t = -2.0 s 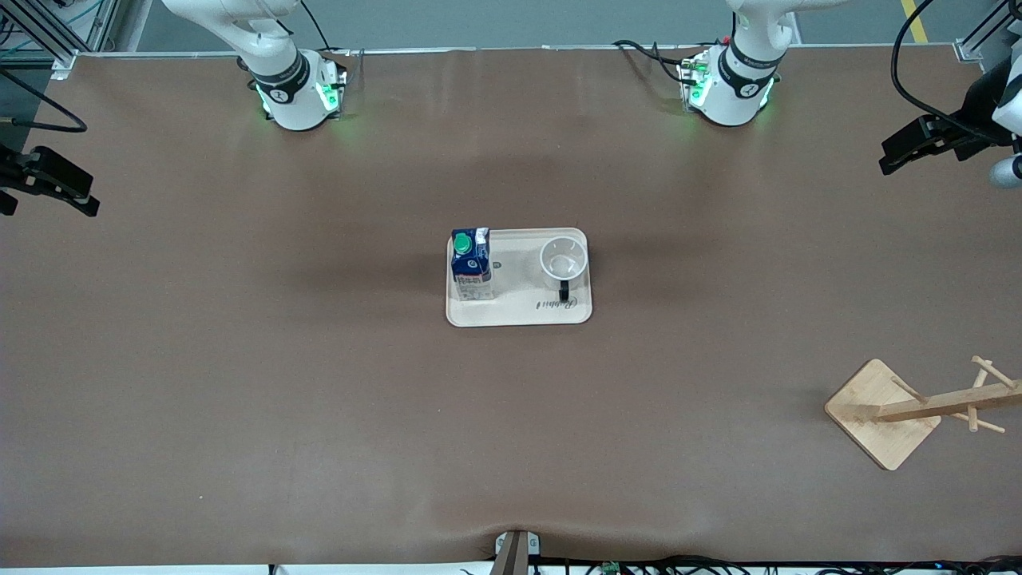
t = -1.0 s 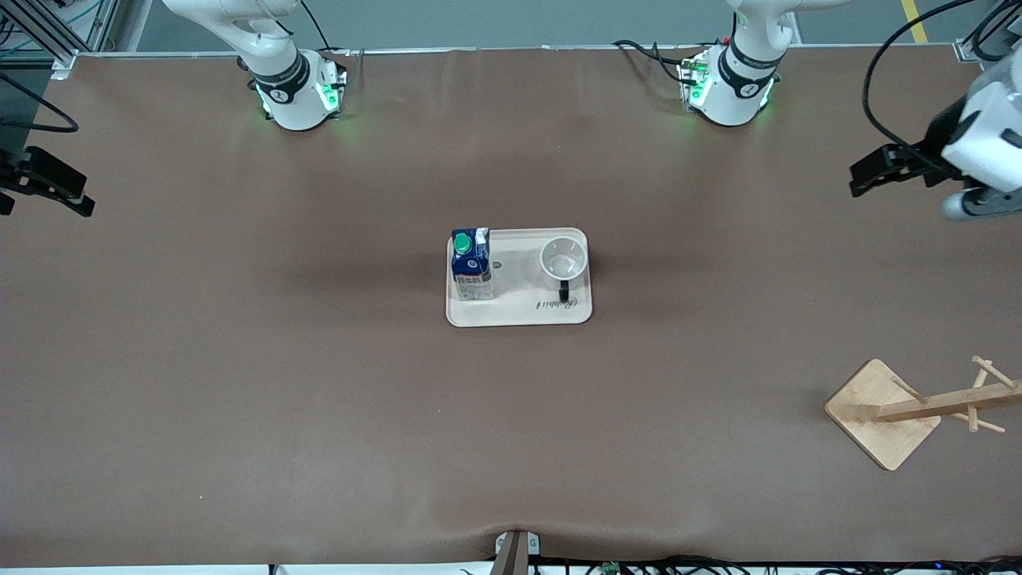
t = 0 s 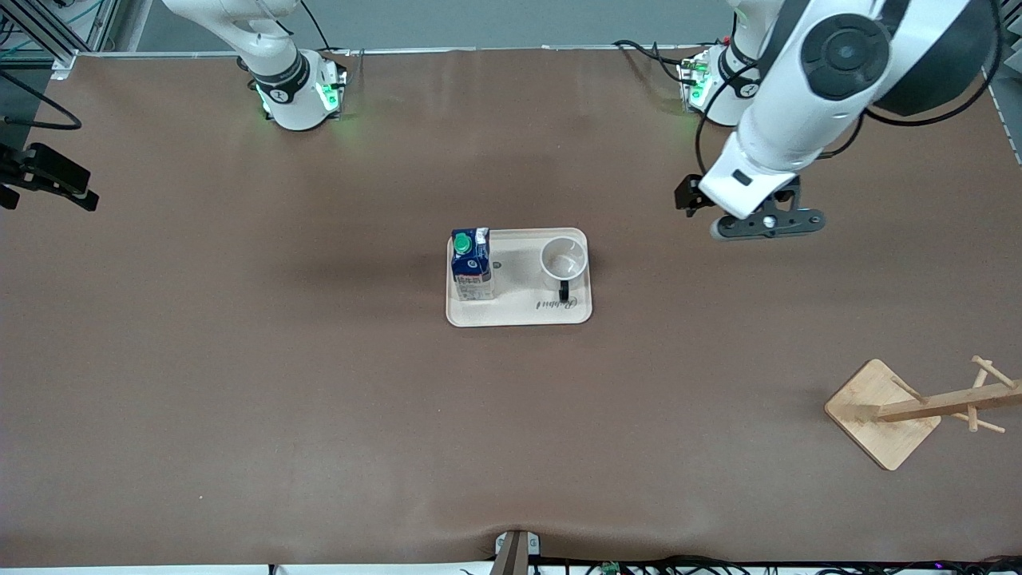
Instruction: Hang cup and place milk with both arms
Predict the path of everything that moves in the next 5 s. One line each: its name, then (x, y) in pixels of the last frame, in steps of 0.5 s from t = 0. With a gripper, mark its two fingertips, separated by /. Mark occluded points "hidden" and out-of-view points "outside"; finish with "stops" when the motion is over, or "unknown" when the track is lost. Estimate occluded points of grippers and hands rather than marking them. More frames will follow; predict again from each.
white smiley mug: (564, 262) (564, 262) (564, 262) (564, 262) (565, 264) (570, 284) (650, 308) (777, 302) (896, 299) (938, 318) (955, 328)
robot's left gripper: (692, 211)/(750, 207) (631, 217)/(683, 213) (582, 238)/(627, 236) (573, 255)/(607, 256) (581, 259)/(590, 259) (578, 281)/(581, 281) (674, 303)/(677, 303) (805, 296)/(809, 296) (929, 296)/(933, 296) (970, 316)/(974, 316) (989, 327)/(994, 327)
robot's right gripper: (20, 203)/(94, 204) (19, 203)/(94, 204) (19, 203)/(94, 204) (21, 203)/(95, 204) (46, 211)/(117, 211) (83, 232)/(147, 232) (146, 240)/(200, 239) (248, 254)/(303, 246) (380, 263)/(429, 257) (431, 254)/(478, 246) (444, 253)/(490, 245)

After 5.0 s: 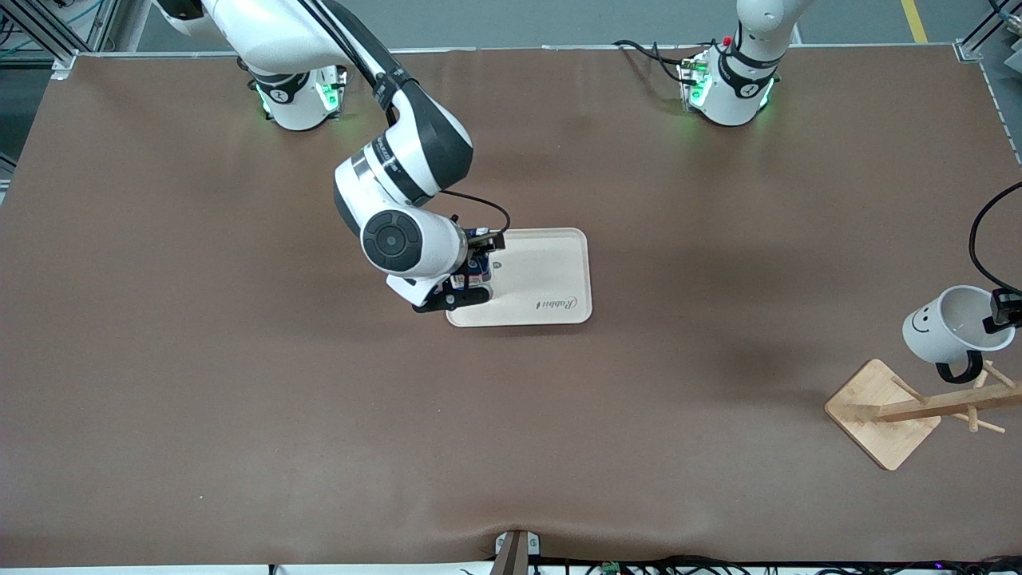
white smiley mug: (956, 329) (962, 336) (968, 342) (964, 354) (958, 366) (955, 375) stops
blue and white milk carton: (471, 264) hidden hidden hidden (297, 267) (231, 286) (206, 280) stops
robot's left gripper: (990, 328)/(994, 328) (1009, 326)/(1013, 326) (1012, 326)/(1019, 326) (959, 335)/(1007, 333) (913, 313)/(970, 298) (896, 298)/(955, 283) (880, 269)/(946, 255) (878, 247)/(950, 230) (895, 226)/(971, 215) (898, 193)/(976, 187) (902, 186)/(978, 180)
robot's right gripper: (445, 253)/(491, 245) (453, 255)/(498, 246) (451, 266)/(484, 263) (439, 256)/(466, 260) (336, 243)/(364, 252) (197, 284)/(223, 285) (169, 272)/(194, 272) (169, 271)/(193, 271) (169, 271)/(194, 270) (159, 274)/(202, 271) (148, 267)/(191, 263)

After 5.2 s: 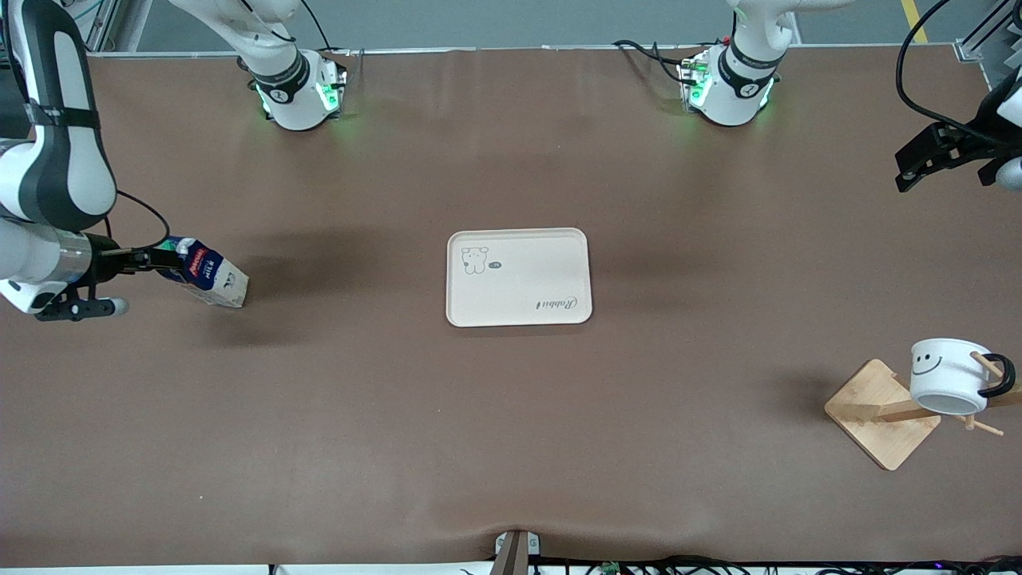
robot's left gripper: (902, 187)/(977, 181) (899, 188)/(974, 182) (898, 187)/(973, 181) (896, 186)/(970, 180) (876, 182)/(946, 180) (857, 180)/(927, 175) (868, 178)/(939, 177) (894, 176)/(966, 176) (902, 173)/(974, 176) (902, 172)/(975, 176) (882, 170)/(955, 175)
robot's right gripper: (132, 268)/(178, 264) (115, 262)/(165, 255) (117, 252)/(170, 241) (84, 264)/(143, 252) (64, 279)/(126, 267) (49, 253)/(101, 242) (21, 237)/(82, 223) (38, 205)/(103, 199) (56, 198)/(120, 200) (73, 176)/(135, 174) (44, 182)/(115, 175)

